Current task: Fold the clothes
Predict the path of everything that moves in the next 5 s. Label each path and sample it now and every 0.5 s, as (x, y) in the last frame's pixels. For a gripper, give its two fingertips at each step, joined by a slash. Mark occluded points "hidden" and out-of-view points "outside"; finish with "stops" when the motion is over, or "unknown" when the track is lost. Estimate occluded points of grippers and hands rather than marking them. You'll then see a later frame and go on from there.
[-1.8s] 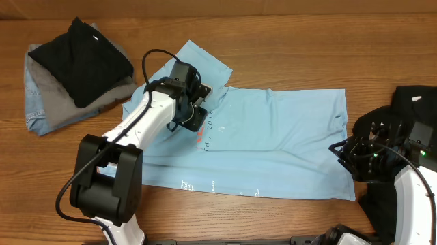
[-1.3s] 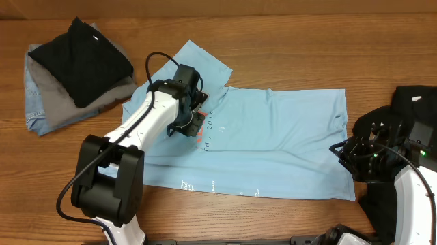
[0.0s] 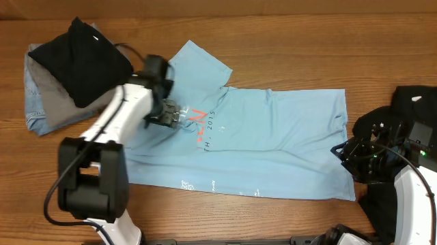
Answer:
robot's left gripper: (143, 116)/(170, 120) (142, 116)/(159, 116) (141, 114)/(157, 115) (147, 111)/(155, 111) (147, 111)/(148, 112) (129, 108)/(146, 110) (134, 70)/(156, 72) (163, 51)/(187, 56) (163, 55)/(187, 60) (164, 50)/(188, 55) (168, 59)/(193, 64)
robot's right gripper: (331, 150)/(342, 162) (331, 151)/(342, 162) (331, 152)/(342, 164) (331, 151)/(342, 164) (331, 152)/(341, 164) (331, 151)/(342, 163) (352, 112)/(364, 123) (341, 92)/(352, 100) (331, 91)/(340, 97) (334, 102)/(334, 102) (330, 109)/(330, 110)

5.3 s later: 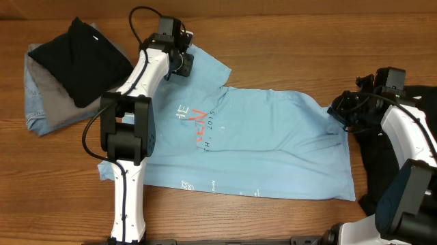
light blue t-shirt: (229, 135) (228, 139) (227, 143) (226, 150) (226, 158) (225, 162) (225, 162) (225, 162) (225, 162) (225, 162) (206, 161)
robot's left gripper: (178, 64)/(188, 66) (170, 67)/(170, 67) (155, 82)/(155, 82) (141, 117)/(141, 117) (137, 150)/(139, 150) (130, 150)/(143, 150) (127, 132)/(142, 131) (116, 121)/(138, 119) (128, 130)/(145, 128) (142, 141)/(142, 141) (112, 148)/(113, 148)
robot's right gripper: (329, 111)/(329, 111) (343, 108)/(343, 108) (349, 125)/(349, 125) (358, 144)/(358, 144) (350, 168)/(350, 168) (346, 167)/(362, 180) (333, 144)/(346, 157) (337, 145)/(354, 161) (336, 156)/(354, 171) (336, 147)/(352, 162) (335, 148)/(354, 165)

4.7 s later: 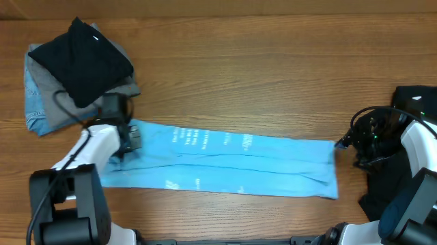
light blue t-shirt: (210, 161) (203, 161) (204, 160) (218, 155) (203, 156) (193, 157) stops
robot's left gripper: (126, 145)/(126, 145) (108, 150)/(119, 146) (103, 124)/(117, 119) (97, 123)/(113, 118) (92, 123)/(110, 118) (93, 127)/(111, 121) (93, 127)/(111, 121) (93, 128)/(112, 122) (89, 139)/(119, 129) (108, 160)/(134, 146) (117, 161)/(135, 153)
robot's right gripper: (335, 146)/(353, 164) (322, 154)/(339, 170) (304, 163)/(311, 169) (331, 151)/(332, 152) (290, 134)/(290, 134) (219, 154)/(219, 154) (208, 150)/(219, 151) (216, 165)/(218, 165) (217, 160)/(220, 160) (235, 146)/(241, 147) (262, 134)/(268, 136)

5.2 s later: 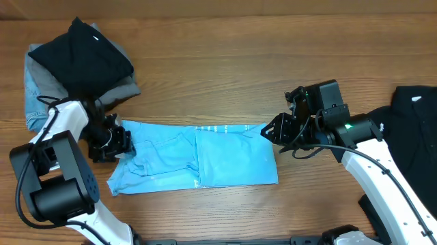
light blue t-shirt: (193, 157) (194, 157) (201, 157) (200, 157) (204, 156) (210, 156) stops
robot's left gripper: (118, 160)/(138, 154) (119, 160)/(138, 156) (155, 147)/(164, 141) (154, 156)/(155, 156) (141, 134)/(141, 134) (213, 137)/(217, 137) (221, 146)/(236, 146) (189, 138)/(189, 138) (248, 166)/(248, 166) (200, 137)/(207, 138) (169, 120)/(184, 122)
robot's right gripper: (262, 134)/(268, 136) (262, 134)/(268, 136) (262, 134)/(268, 136) (269, 131)/(275, 133) (287, 124)/(294, 126) (303, 119)/(310, 123) (297, 124)/(308, 128) (272, 133)/(285, 135) (282, 128)/(296, 132) (257, 140)/(274, 141) (233, 181)/(234, 181)

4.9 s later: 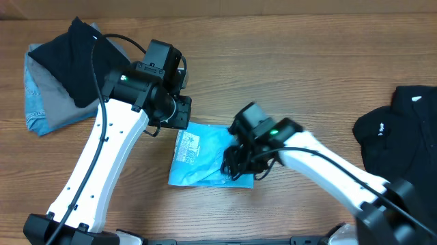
light blue t-shirt: (212, 156) (218, 162) (219, 162) (219, 162) (221, 165) (221, 165) (223, 163) (223, 161) (226, 161) (229, 160) (232, 159)
robot's left gripper: (169, 120)/(185, 121) (166, 121)/(186, 123) (178, 137)/(197, 138) (187, 158)/(198, 159) (188, 159)/(197, 160) (180, 147)/(199, 146) (174, 143)/(194, 143) (169, 159)/(196, 157) (186, 167)/(209, 157) (197, 167)/(211, 159) (201, 167)/(219, 155)
robot's right gripper: (224, 174)/(235, 173) (250, 186)/(267, 185) (244, 141)/(265, 142) (241, 142)/(252, 143) (247, 126)/(259, 127) (240, 141)/(245, 141) (243, 121)/(255, 122) (259, 146)/(271, 149) (253, 163)/(259, 165) stops

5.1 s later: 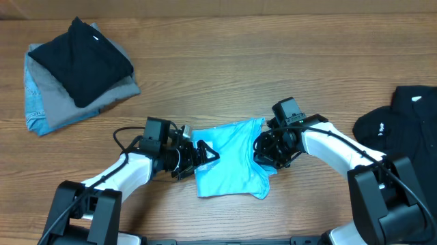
light blue t-shirt: (232, 159) (233, 156) (214, 136) (118, 42) (83, 14) (75, 2) (81, 33) (72, 56) (62, 73) (66, 73) (79, 71)
folded black garment: (82, 62) (82, 62) (82, 62) (82, 62) (82, 62) (82, 62) (82, 62) (82, 63) (82, 63) (85, 63) (95, 64)
robot's left gripper: (201, 167)/(218, 155) (209, 161)/(216, 157) (206, 132)/(207, 131) (114, 28)/(115, 28) (60, 1)/(61, 0) outside (71, 42)/(71, 41) (28, 56)/(37, 48) (16, 75)/(43, 55) (52, 65)/(52, 65) (111, 65)/(118, 61)
robot's right gripper: (252, 160)/(256, 162) (253, 159)/(256, 161) (267, 155)/(271, 157) (275, 140)/(279, 142) (276, 144)/(281, 147) (277, 148)/(282, 150) (279, 151)/(282, 153) (278, 148)/(281, 150) stops

